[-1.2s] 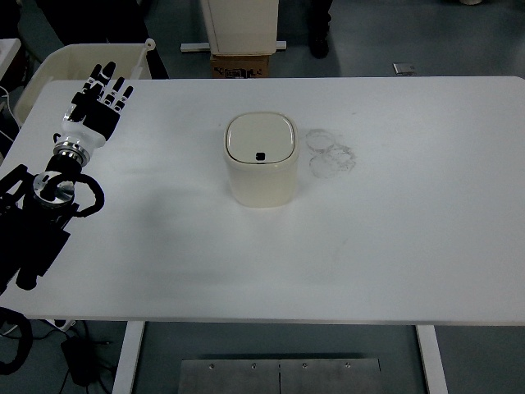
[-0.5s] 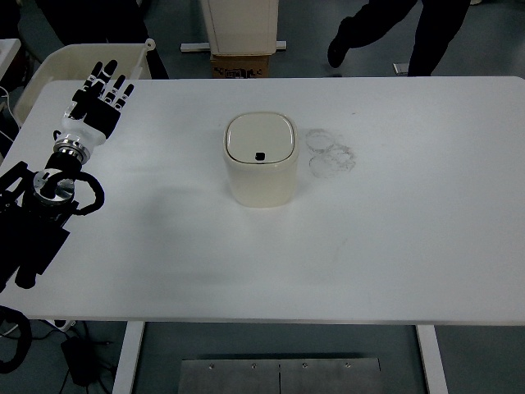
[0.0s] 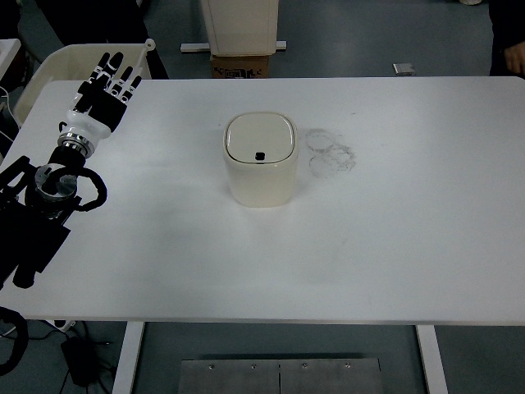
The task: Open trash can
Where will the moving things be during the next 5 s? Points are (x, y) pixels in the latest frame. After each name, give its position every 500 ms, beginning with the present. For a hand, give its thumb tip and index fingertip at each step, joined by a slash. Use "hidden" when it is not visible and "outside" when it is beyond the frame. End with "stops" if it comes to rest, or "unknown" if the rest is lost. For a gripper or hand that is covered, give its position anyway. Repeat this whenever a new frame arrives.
small cream trash can with lid: (261, 159) (261, 159) (261, 159) (261, 159) (261, 159) (261, 159) (261, 159) (261, 159) (261, 159) (261, 154) (260, 146)
left robot hand: (117, 57)/(107, 54) (106, 46)/(97, 31) (117, 39)/(105, 5) (161, 80)/(168, 29) (209, 130)/(239, 61) (224, 176)/(265, 115) (238, 189)/(281, 130) (248, 197)/(292, 139) (254, 196)/(297, 136) (255, 158)/(290, 101) (252, 80)/(265, 36)

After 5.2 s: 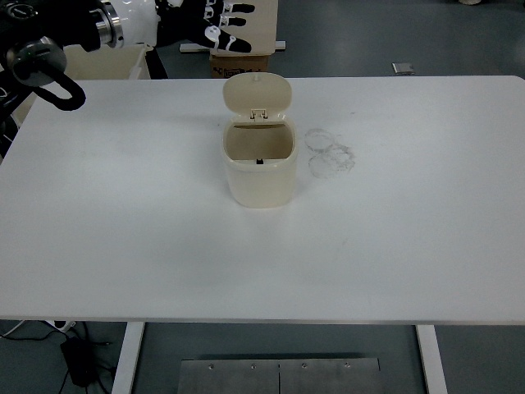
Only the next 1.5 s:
left robot hand: (250, 49)/(254, 9) (210, 51)/(208, 22) (171, 52)/(161, 34) (139, 53)/(125, 44)

